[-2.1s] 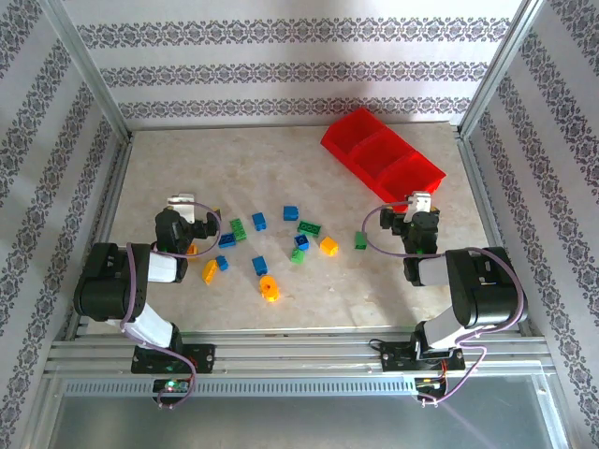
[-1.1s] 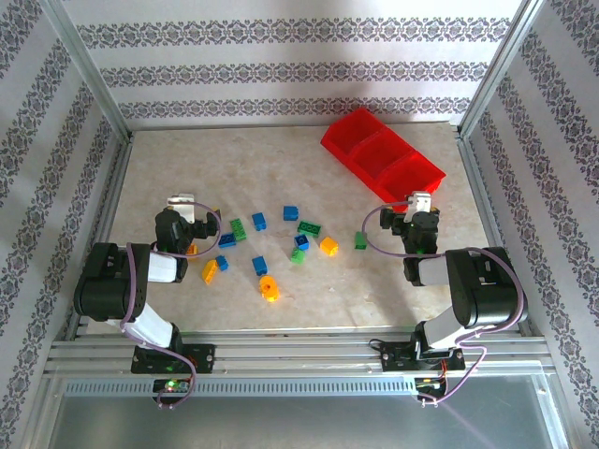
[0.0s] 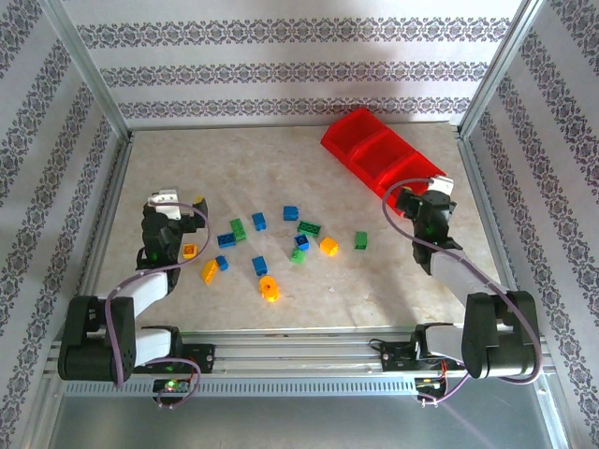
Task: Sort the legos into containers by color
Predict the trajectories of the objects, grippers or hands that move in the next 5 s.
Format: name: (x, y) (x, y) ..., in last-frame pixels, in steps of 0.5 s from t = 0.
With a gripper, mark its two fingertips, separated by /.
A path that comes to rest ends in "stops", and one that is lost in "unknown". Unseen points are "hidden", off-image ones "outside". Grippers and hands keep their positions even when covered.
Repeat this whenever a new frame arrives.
red three-compartment tray: (383, 160) (383, 160) (383, 160) (382, 161) (368, 168) (339, 171) (316, 174) stops
robot's left gripper: (163, 199)/(197, 198) (157, 210)/(192, 206) (160, 211)/(194, 209) (161, 211)/(195, 209) (161, 211)/(195, 209) (161, 211)/(195, 208) (161, 210)/(195, 208) (159, 211)/(193, 208) (140, 214)/(174, 201) (155, 239)/(184, 223) (177, 247)/(206, 234)
robot's right gripper: (409, 190)/(438, 199) (415, 183)/(436, 196) (414, 190)/(430, 202) (413, 193)/(420, 198) (414, 195)/(417, 197) (390, 191)/(393, 192) (370, 186)/(374, 186) (362, 185)/(378, 186) (368, 191)/(387, 194) (343, 234)/(363, 233) (329, 251)/(349, 248)

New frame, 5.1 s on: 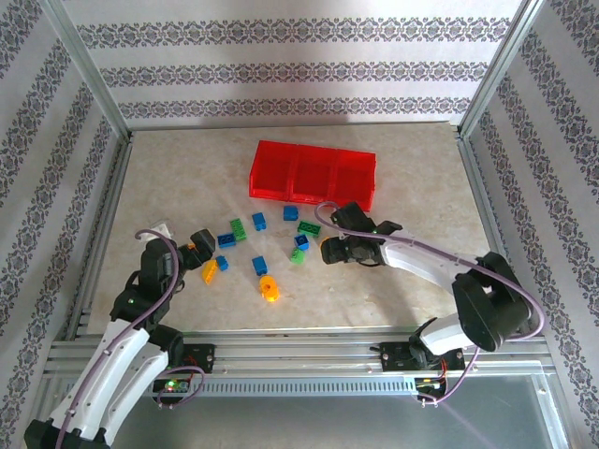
yellow square brick: (328, 246) (328, 246) (330, 246) hidden hidden hidden (350, 190) (348, 189) (346, 189) hidden (346, 189)
robot's left gripper: (177, 247)/(206, 234) (175, 250)/(204, 234) (171, 249)/(200, 233) (167, 249)/(196, 232) (166, 249)/(195, 233) (165, 248)/(196, 233) (165, 248)/(195, 233) (166, 247)/(198, 234) (183, 233)/(217, 227) (224, 220)/(253, 220) (247, 215)/(271, 217)
robot's right gripper: (328, 253)/(347, 250) (321, 249)/(340, 246) (321, 249)/(338, 246) (327, 248)/(336, 246) (341, 211)/(350, 211) (349, 181)/(357, 182) (347, 189)/(356, 189) (345, 188)/(360, 188) (342, 179)/(363, 180) (355, 201)/(388, 205) (366, 217)/(399, 224)

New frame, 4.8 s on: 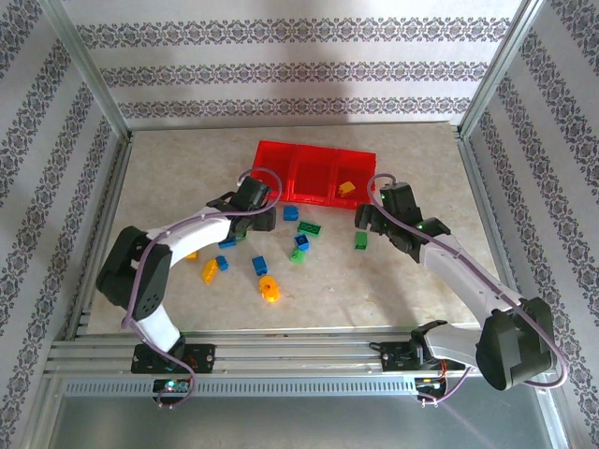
robot's left gripper: (242, 216)/(268, 218) (250, 220)/(270, 222) (256, 222)/(266, 223) (261, 208)/(270, 209) (302, 173)/(311, 175) (309, 178)/(320, 181) (305, 180)/(320, 185) (279, 192)/(300, 196) (273, 206)/(303, 211) (275, 206)/(301, 210) (279, 209)/(298, 211)
robot's right gripper: (364, 214)/(397, 220) (367, 217)/(399, 224) (367, 217)/(400, 226) (368, 220)/(401, 229) (371, 224)/(402, 236) (371, 225)/(402, 237) (371, 225)/(403, 236) (372, 230)/(403, 241) stops

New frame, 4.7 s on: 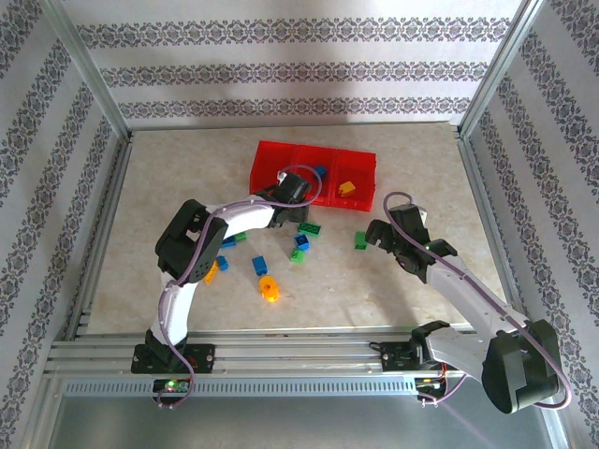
robot's left gripper: (277, 206)/(299, 210) (281, 210)/(296, 212) (280, 203)/(293, 205) (298, 169)/(311, 171) (306, 169)/(319, 172) (303, 171)/(321, 175) (295, 172)/(316, 176) (277, 194)/(302, 198) (243, 204)/(277, 206) (220, 213)/(254, 211) (203, 217)/(237, 210)
robot's right gripper: (376, 231)/(407, 244) (376, 231)/(407, 244) (376, 231)/(407, 244) (376, 231)/(407, 244) (376, 229)/(407, 242) (377, 229)/(408, 242) (377, 229)/(408, 243) (369, 238)/(399, 249) (351, 234)/(375, 240) (348, 235)/(369, 240) (353, 240)/(365, 243)

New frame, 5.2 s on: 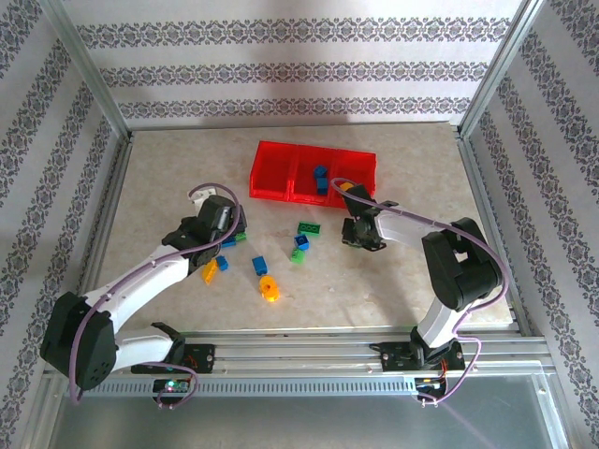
dark green square brick: (356, 239) hidden hidden hidden hidden hidden hidden (270, 175) stops
robot's right gripper: (350, 239)/(359, 241) (319, 203)/(328, 203) (284, 176)/(293, 175) (265, 175)/(274, 172) (266, 181)/(275, 178) (264, 177)/(276, 172) (274, 177)/(295, 172) (297, 206)/(329, 204) (300, 220)/(331, 222) (296, 222)/(326, 226) (298, 226)/(327, 229)

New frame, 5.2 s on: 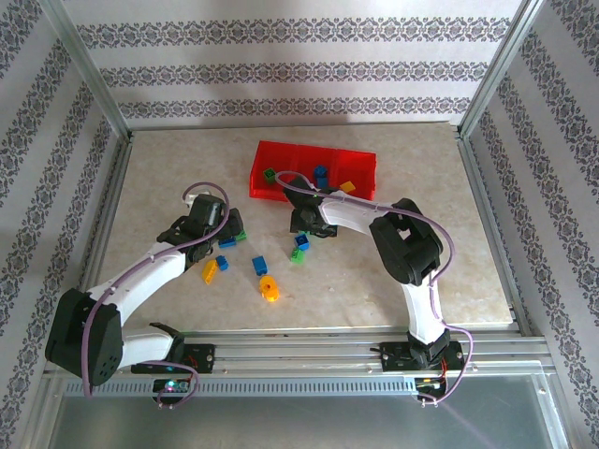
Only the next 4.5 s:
dark green long brick: (309, 228) hidden hidden hidden hidden (271, 185) stops
robot's left gripper: (200, 227)/(232, 218) (200, 227)/(232, 218) (200, 227)/(232, 218) (201, 228)/(233, 218) (201, 228)/(233, 218) (201, 228)/(233, 219) (210, 226)/(242, 220) (268, 233)/(297, 235) (288, 237)/(312, 239) (298, 235)/(320, 237)
robot's right gripper: (301, 227)/(326, 230) (304, 228)/(323, 229) (288, 193)/(307, 191) (271, 173)/(289, 167) (267, 172)/(288, 161) (270, 175)/(297, 162) (303, 186)/(335, 182) (349, 214)/(382, 220) (367, 222)/(398, 233) (365, 225)/(395, 236)

